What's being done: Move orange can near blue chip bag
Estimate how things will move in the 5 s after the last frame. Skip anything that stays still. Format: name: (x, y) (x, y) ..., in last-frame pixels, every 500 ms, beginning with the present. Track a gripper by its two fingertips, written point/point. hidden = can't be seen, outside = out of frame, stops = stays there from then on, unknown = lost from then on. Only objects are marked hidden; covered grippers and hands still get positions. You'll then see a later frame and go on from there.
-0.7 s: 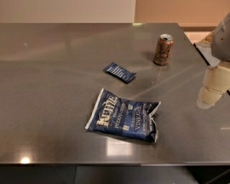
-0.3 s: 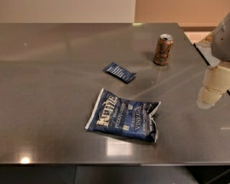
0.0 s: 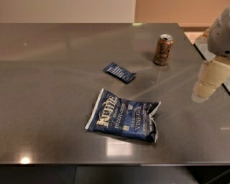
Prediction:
robot gripper: (197, 100)/(197, 41) (185, 84)/(191, 35) (176, 73)/(189, 31) (170, 63)/(187, 29) (165, 56)/(182, 29) (163, 52)/(177, 30) (161, 49)/(174, 30) (160, 47)/(171, 30) (158, 47)/(169, 31) (157, 47)/(168, 31) (156, 47)/(167, 32)

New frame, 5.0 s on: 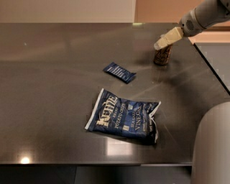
orange can: (164, 50) (163, 50) (162, 50) (163, 49) (165, 51) (165, 58) (161, 71) (158, 76) (155, 81) (154, 86) (155, 88)
robot gripper: (156, 47)/(167, 32) (157, 51)/(164, 38) (158, 52)/(162, 44) (159, 51)/(163, 43) (162, 54)/(166, 44) (162, 62)/(166, 51) (160, 77)/(163, 63) (157, 81)/(160, 67) (154, 86)/(158, 71) (153, 92)/(157, 72) (156, 99)/(160, 68)

